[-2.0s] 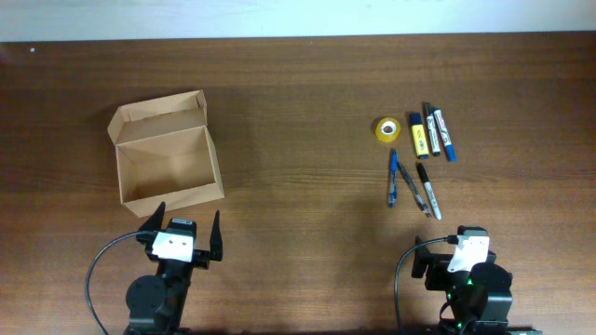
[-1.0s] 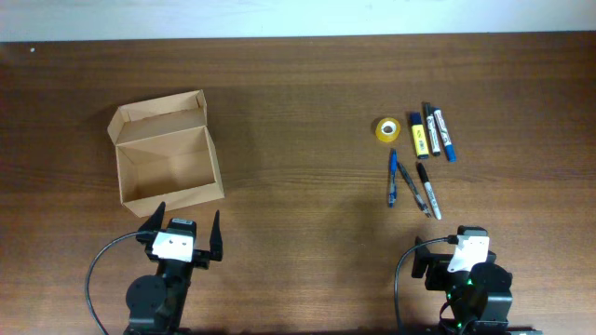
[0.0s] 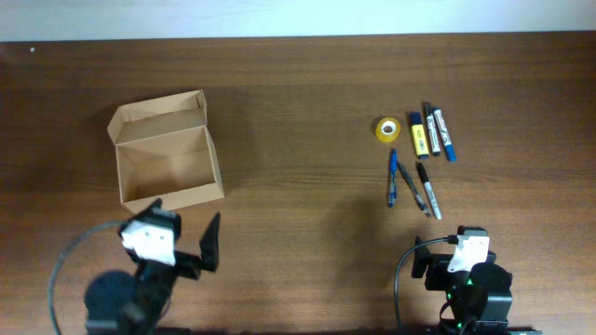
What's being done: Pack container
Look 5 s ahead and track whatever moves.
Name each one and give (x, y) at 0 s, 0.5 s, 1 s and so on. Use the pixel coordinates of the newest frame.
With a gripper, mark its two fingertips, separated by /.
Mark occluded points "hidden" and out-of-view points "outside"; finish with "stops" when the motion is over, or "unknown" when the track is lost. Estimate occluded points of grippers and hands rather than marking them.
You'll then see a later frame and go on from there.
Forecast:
open cardboard box: (166, 154) (166, 154) (166, 154) (166, 154) (195, 144) (244, 126) (282, 121) (283, 135) (284, 140) stops
robot's left gripper: (162, 202)/(216, 214) (171, 90)/(222, 94) (197, 122)/(224, 112) (200, 151)/(223, 140) (215, 156)/(215, 155) (284, 127)/(284, 127) (331, 135)/(331, 135) (331, 146)/(331, 146) (314, 128)/(344, 126) (264, 83)/(298, 78) (145, 76)/(190, 57)
robot's right gripper: (419, 240)/(465, 242) (419, 240)/(464, 241) (419, 240)/(464, 241) (419, 240)/(464, 242) (419, 240)/(464, 242) (419, 240)/(464, 242) (419, 240)/(464, 242) (419, 240)/(464, 242) (419, 240)/(464, 242) (419, 240)/(464, 241) (424, 214)/(472, 214)

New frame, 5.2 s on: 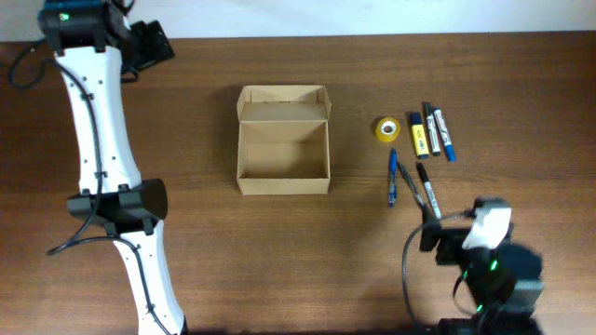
yellow tape roll: (387, 129) (387, 129) (387, 129) (387, 129) (387, 129) (386, 131) (381, 134) (383, 102) hidden hidden hidden
robot's right gripper: (427, 207)/(477, 207) (411, 98)/(457, 98) (362, 115)/(403, 110) (362, 133)/(397, 129) (358, 131)/(392, 126) (358, 135)/(388, 131) (374, 136)/(375, 136) (375, 100)/(375, 100) (291, 121)/(292, 120) (276, 161)/(276, 160) (286, 180)/(291, 171)

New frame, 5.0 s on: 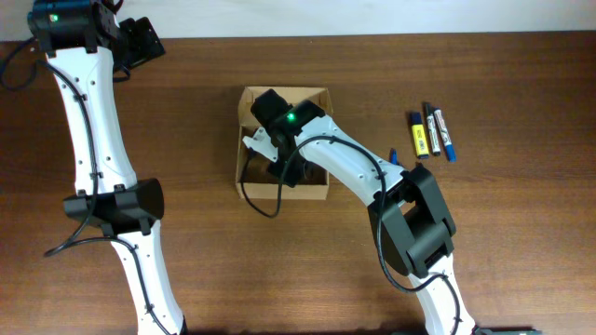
yellow highlighter: (419, 135) hidden (419, 135) (419, 135) (417, 135) (389, 122) (310, 91) (286, 153) (277, 168) stops
robot's right gripper: (286, 180)/(291, 171) (293, 111)/(309, 95) (429, 86)/(450, 86) (416, 129)/(434, 130) (415, 141)/(417, 141) (402, 122)/(404, 122) (299, 121)/(300, 119) (285, 169)/(285, 167) (285, 189)/(292, 167) (289, 105)/(312, 80) (432, 95)/(460, 95)

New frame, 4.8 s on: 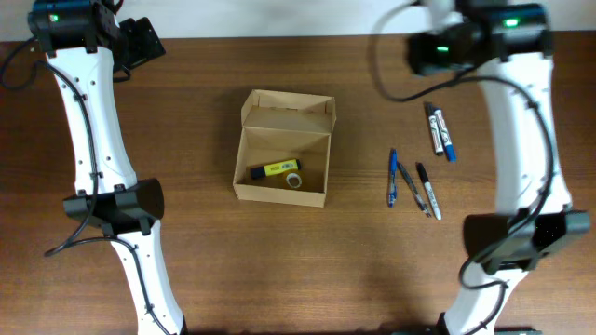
whiteboard marker with black cap: (434, 128) (432, 128) (430, 128) (427, 128) (374, 69) (295, 107) (275, 150) (280, 156) (280, 151) stops
whiteboard marker with blue cap: (444, 134) (449, 133) (455, 132) (461, 131) hidden (461, 131) stops
robot's right gripper: (415, 62)/(447, 55) (427, 123)/(452, 124) (418, 139)/(441, 140) (427, 142)/(428, 142) (399, 83)/(400, 83) (305, 124)/(305, 124) (291, 163)/(291, 163) (290, 175)/(298, 158) (356, 85)/(380, 65) (456, 102)/(482, 100) (455, 137)/(476, 137)

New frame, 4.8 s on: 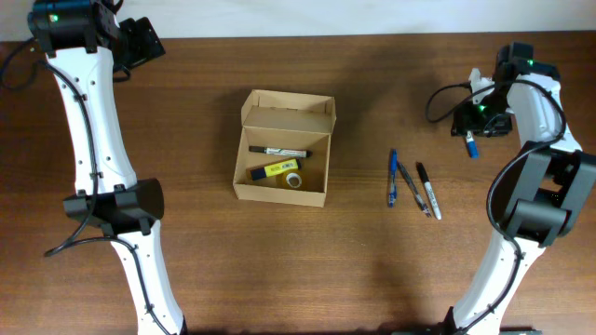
whiteboard marker with blue cap: (467, 131) (464, 131) (456, 133) (349, 100) (291, 127) (283, 167) (288, 172) stops
robot's right gripper: (454, 133)/(476, 134) (453, 143)/(471, 144) (458, 147)/(458, 147) (371, 74)/(371, 74) (303, 143)/(303, 143) (297, 176)/(297, 175) (297, 186)/(304, 167) (340, 106)/(362, 82) (411, 156)/(431, 155) (392, 184)/(410, 186) (387, 188)/(404, 189)

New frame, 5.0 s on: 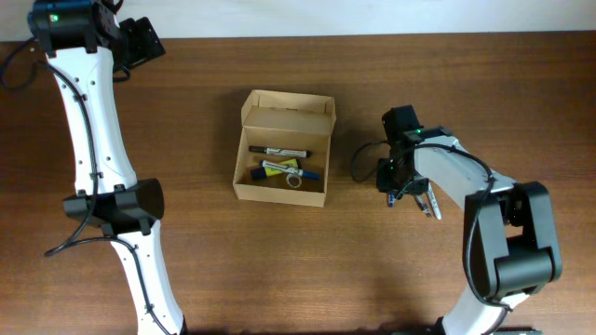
whiteboard marker with blue cap: (290, 169) (290, 169) (290, 169) (290, 169) hidden (289, 156) stops
blue ballpoint pen: (392, 178) (392, 176) hidden (284, 149) (286, 169) (287, 174) stops
robot's right gripper: (387, 188)/(404, 189) (392, 184)/(392, 184) (358, 102)/(359, 102) (290, 145)/(291, 145) (296, 177)/(296, 176) (294, 155)/(303, 135) (445, 86)/(469, 77) (418, 176)/(433, 173) (405, 192)/(420, 187) (410, 193)/(414, 191) (399, 160)/(399, 160)

